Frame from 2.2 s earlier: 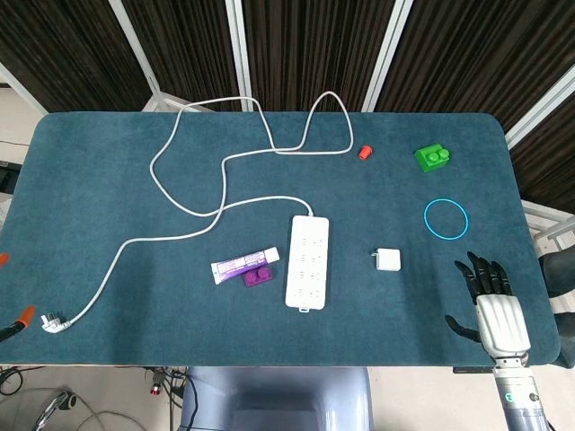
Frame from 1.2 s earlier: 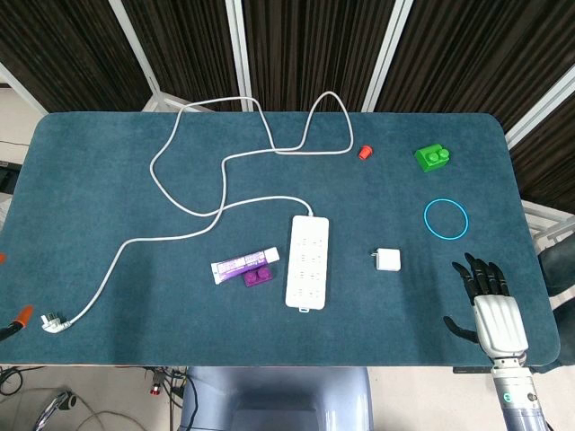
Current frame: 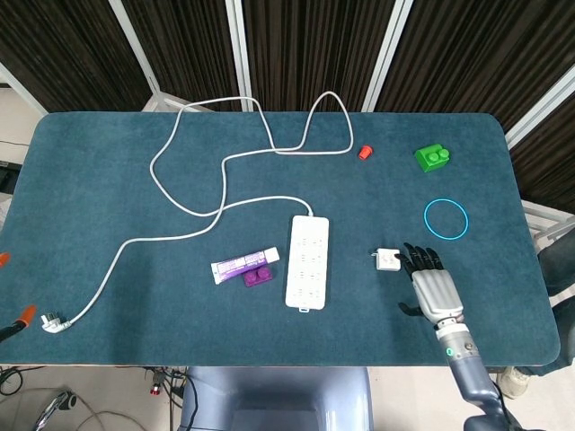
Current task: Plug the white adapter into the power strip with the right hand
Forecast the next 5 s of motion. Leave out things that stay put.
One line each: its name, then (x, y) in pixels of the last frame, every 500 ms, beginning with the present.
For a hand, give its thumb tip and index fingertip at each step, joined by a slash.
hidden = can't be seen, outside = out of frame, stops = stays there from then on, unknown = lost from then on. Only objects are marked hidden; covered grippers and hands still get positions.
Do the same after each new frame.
white adapter: (388, 260) (388, 260) (388, 260) (388, 260) (388, 261) (388, 262) (389, 266) (390, 270) stops
right robot hand: (400, 304)/(395, 255) (393, 303)/(389, 258) (394, 301)/(389, 259) (394, 303)/(388, 260) (394, 308)/(387, 264) (394, 310)/(386, 270) (396, 310)/(386, 281) (400, 311)/(390, 295) (399, 312)/(389, 298) (410, 297)/(400, 270) (423, 287)/(414, 255)

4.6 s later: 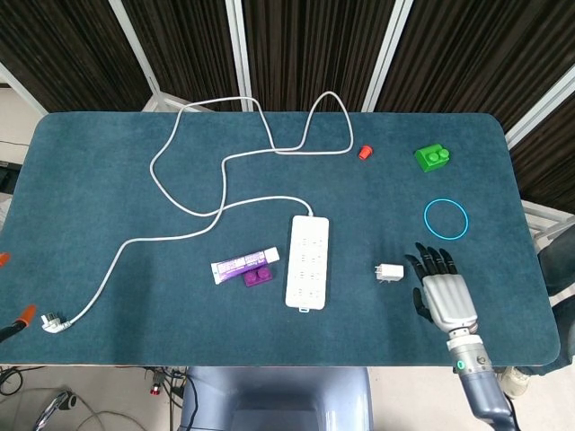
white adapter: (390, 272) (390, 272) (390, 272) (389, 272) (389, 272) (383, 271) (378, 270) stops
right robot hand: (416, 289)/(406, 256) (426, 286)/(417, 254) (421, 294)/(412, 264) (416, 296)/(408, 268) (412, 297)/(403, 270) (406, 295)/(396, 270) (399, 293)/(388, 269) (393, 293)/(381, 270) (392, 288)/(385, 245) (380, 281)/(381, 227) (371, 279)/(375, 232)

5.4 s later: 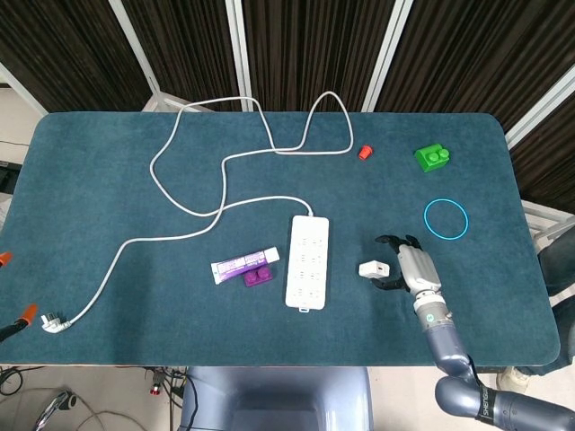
white adapter: (374, 270) (374, 270) (374, 270) (373, 270) (371, 269) (365, 260) (358, 245) (353, 232) (347, 229) (337, 231) (334, 232)
right robot hand: (371, 280)/(376, 239) (374, 279)/(378, 247) (374, 277)/(377, 255) (373, 277)/(376, 258) (371, 276)/(373, 258) (365, 268)/(367, 249) (359, 253)/(357, 234) (353, 240)/(351, 221) (346, 236)/(348, 218) (335, 239)/(338, 220) (333, 240)/(336, 222)

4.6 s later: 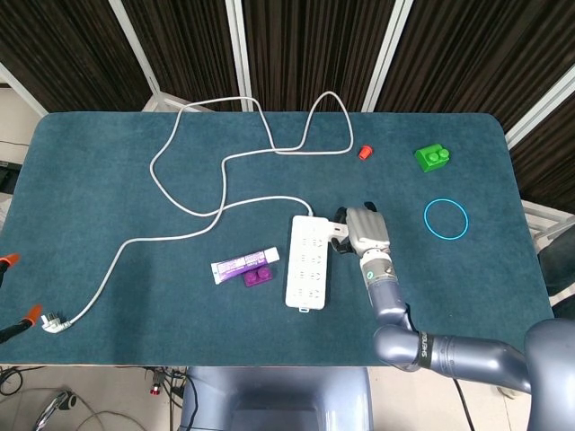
white adapter: (335, 232) (334, 233) (330, 233) (327, 235) (326, 236) (325, 237) (324, 237) (322, 237) stops
right robot hand: (333, 240)/(336, 221) (333, 241)/(336, 222) (329, 242)/(331, 222) (327, 243)/(328, 224) (325, 245)/(327, 225) (325, 246)/(326, 226) (323, 246)/(325, 227) (322, 247)/(323, 227) (318, 247)/(319, 228) stops

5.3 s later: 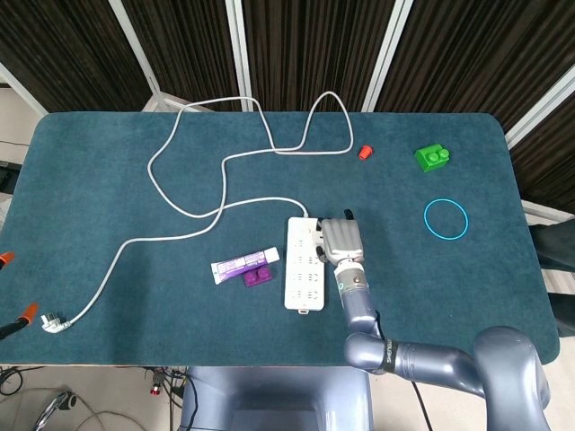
right robot hand: (318, 249)/(318, 229) (317, 250)/(317, 230) (314, 265)/(314, 218) (323, 264)/(323, 209) (328, 276)/(325, 226) (324, 280)/(319, 236) (323, 281)/(319, 242) (321, 279)/(316, 242) (316, 278)/(309, 242) (317, 278)/(312, 242) (319, 273)/(315, 235)

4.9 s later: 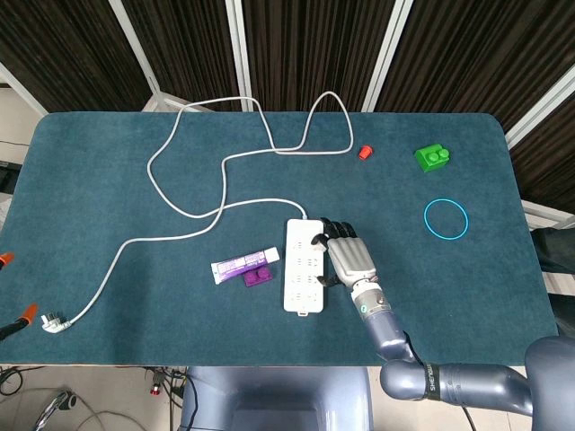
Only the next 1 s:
right robot hand: (318, 277)/(313, 242) (323, 256)/(323, 206) (385, 287)/(390, 233)

